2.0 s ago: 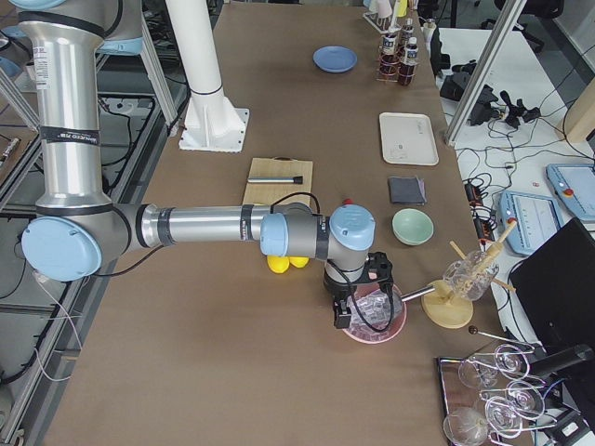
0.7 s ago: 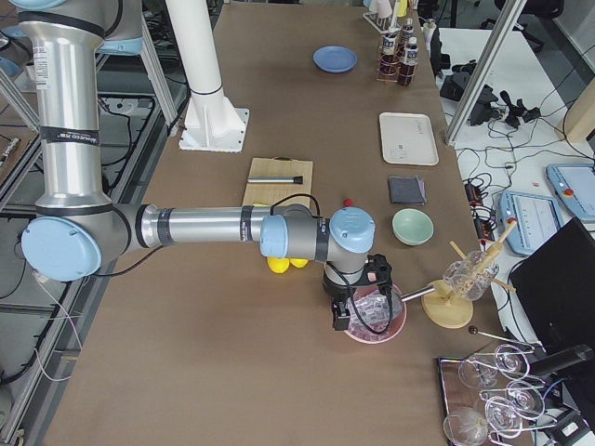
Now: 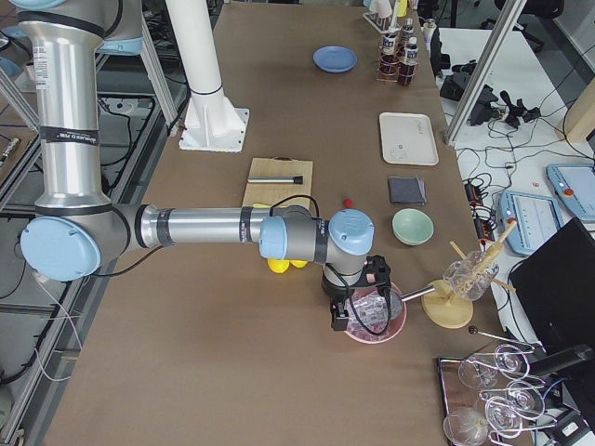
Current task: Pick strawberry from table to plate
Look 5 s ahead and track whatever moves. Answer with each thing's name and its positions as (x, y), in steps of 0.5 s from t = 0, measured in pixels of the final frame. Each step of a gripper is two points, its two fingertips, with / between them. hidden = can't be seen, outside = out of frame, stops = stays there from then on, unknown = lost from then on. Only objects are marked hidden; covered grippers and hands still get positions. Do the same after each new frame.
blue plate: (335, 59) (335, 59) (335, 59) (335, 59) (335, 60) (335, 61) (340, 63) (345, 80) (346, 102) (343, 116) (339, 123)
robot's left gripper: outside outside/(343, 5) (346, 21)/(342, 28) (340, 39)/(337, 45) (339, 46)/(336, 51) (337, 52)/(336, 53) (340, 53)/(340, 54) (343, 68)/(343, 68) (342, 94)/(342, 94) (334, 111)/(334, 111) (330, 115)/(330, 116)
robot's right gripper: (331, 291)/(336, 324) (346, 270)/(358, 300) (351, 224)/(358, 250) (348, 207)/(353, 230) (348, 204)/(353, 228) stops

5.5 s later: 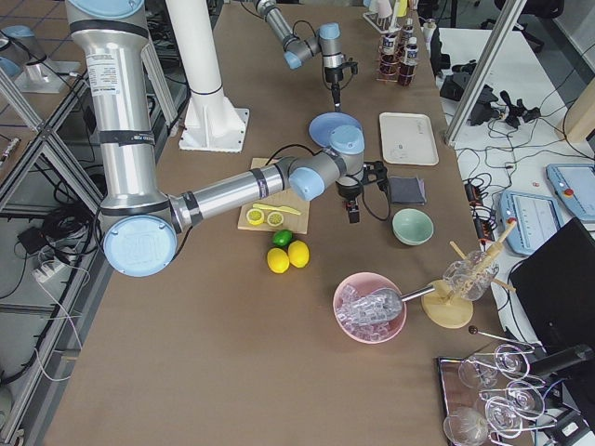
red strawberry: hidden (348, 203) (348, 203) (348, 203) (348, 203) (348, 201) (348, 198) (349, 195) (343, 165) (337, 137) (329, 125)
robot's left gripper: (332, 110)/(332, 114) (343, 76)/(342, 82) (353, 29)/(349, 36) outside/(345, 5) outside/(343, 2) stops
robot's right gripper: (348, 198)/(353, 221) (348, 186)/(353, 209) (347, 176)/(350, 197) (352, 175)/(355, 194) (354, 186)/(357, 203) (352, 194)/(354, 209) (349, 195)/(351, 209) (349, 193)/(349, 200) (348, 160)/(348, 167) (338, 134)/(337, 140) (331, 125)/(330, 130)

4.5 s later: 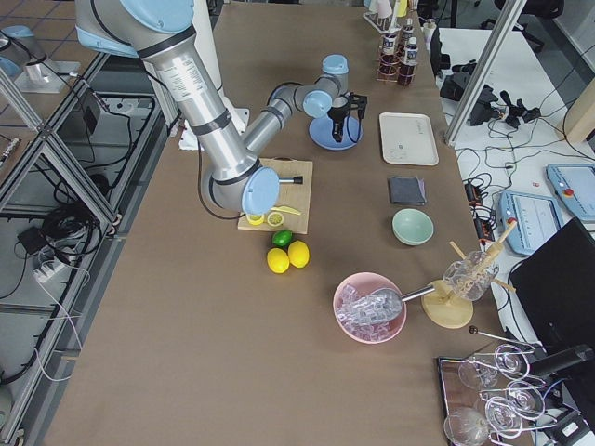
red strawberry: (337, 138) (330, 126) (331, 128) (333, 131) (334, 133) (334, 133) hidden hidden hidden (334, 133) (334, 133)
robot's right gripper: (340, 136)/(338, 142) (331, 125)/(329, 130) (335, 128)/(333, 133) (335, 131)/(333, 136) (335, 131)/(334, 137) (342, 121)/(339, 136) (362, 131)/(361, 148) (371, 180)/(378, 200) (363, 238)/(374, 264) (341, 290)/(350, 323) (335, 304)/(342, 339)

